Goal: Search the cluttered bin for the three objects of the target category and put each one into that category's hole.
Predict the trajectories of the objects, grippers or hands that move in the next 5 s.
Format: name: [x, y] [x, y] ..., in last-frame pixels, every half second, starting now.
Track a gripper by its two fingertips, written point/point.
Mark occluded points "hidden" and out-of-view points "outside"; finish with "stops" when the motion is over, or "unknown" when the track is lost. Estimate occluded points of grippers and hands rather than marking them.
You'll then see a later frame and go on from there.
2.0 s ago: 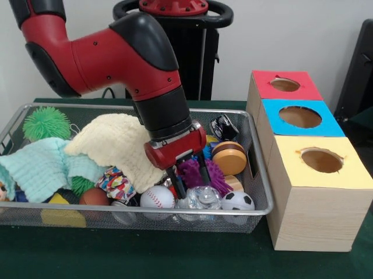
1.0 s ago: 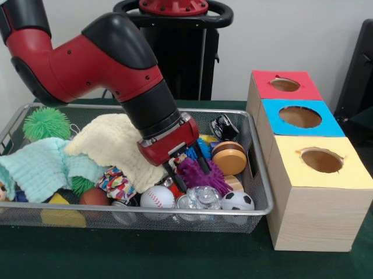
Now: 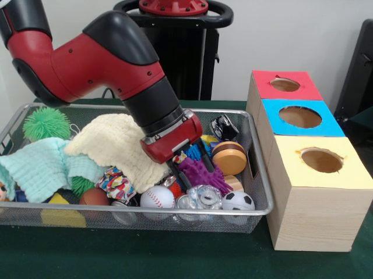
gripper: [211, 174]/[193, 187] [210, 175]/[193, 188] [214, 174]/[197, 188] [216, 179]/[199, 192] [218, 180]/[202, 193] [230, 180]/[215, 193] [225, 181]/[211, 193] [213, 184]/[199, 195] [199, 189]/[185, 199] [198, 188]/[183, 199] [202, 188]/[186, 200]

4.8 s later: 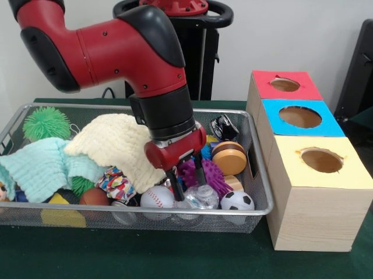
crushed clear plastic bottle: [202, 201] [204, 201] [205, 201] [205, 201] [204, 201] [199, 194] [191, 184] [184, 162] [184, 123] [197, 91] [213, 69]
gripper: [201, 188]/[186, 199] [203, 188]/[187, 200] [209, 189]/[193, 201] [208, 191]/[195, 201] [209, 191]/[195, 202] [204, 187]/[189, 197] [196, 175]/[181, 187] [186, 156]/[170, 168] [186, 113]/[170, 125] [198, 79]/[184, 89] [212, 60]/[200, 70]

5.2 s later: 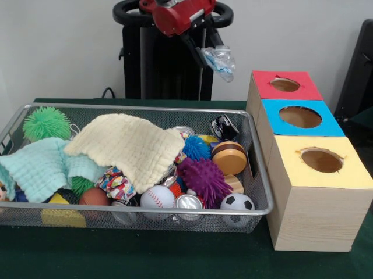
crushed clear plastic bottle: [219, 62] [249, 50] [275, 47] [289, 58] [294, 65] [288, 70] [289, 74] [292, 77] [299, 82] [306, 85] [301, 91]
gripper: [219, 54]/[207, 63] [252, 41]/[242, 49] [273, 38]/[264, 47] [287, 51]/[280, 60] [292, 57]/[284, 65] [286, 62]/[276, 69] [287, 65]/[277, 73] [291, 68]/[282, 76] [298, 74]/[289, 83] [305, 78]/[296, 87] [300, 83]/[291, 92]

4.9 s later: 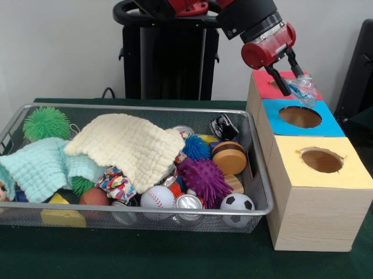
crushed clear plastic bottle: [302, 90] [296, 96] [291, 100] [288, 103] [290, 104] [294, 103] [297, 103] [299, 102] [301, 102] stops
gripper: [301, 83]/[292, 91] [294, 88]/[285, 96] [291, 93]/[281, 101] [283, 97]/[273, 105] [289, 97]/[279, 105] [294, 96]/[284, 105] [296, 95]/[287, 105] [298, 95]/[288, 104] [300, 94]/[290, 103] stops

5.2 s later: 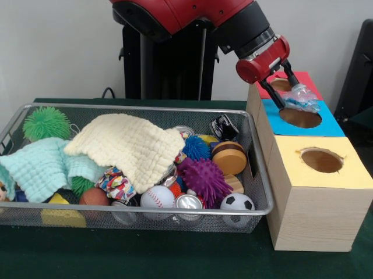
gripper: [298, 92]/[287, 103] [284, 88]/[273, 99] [280, 86]/[268, 97] [263, 87]/[251, 97] [251, 100]/[237, 110] [238, 119]/[225, 127] [221, 130]/[209, 137] [187, 135]/[172, 142] [127, 128]/[107, 135] [102, 137]/[80, 146] [103, 155]/[81, 164]

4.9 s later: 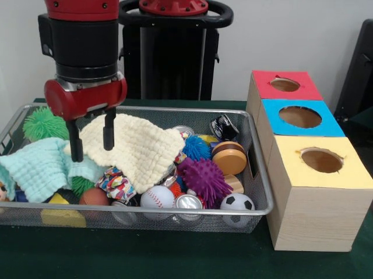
gripper: [104, 151]/[82, 161] [100, 168]/[78, 177] [94, 163]/[72, 173] [81, 158]/[58, 168] [67, 168]/[45, 179] [63, 179]/[42, 190] [58, 176]/[38, 187] [59, 168]/[39, 179] [54, 166]/[35, 176] [58, 170]/[39, 180] [59, 172]/[41, 183]

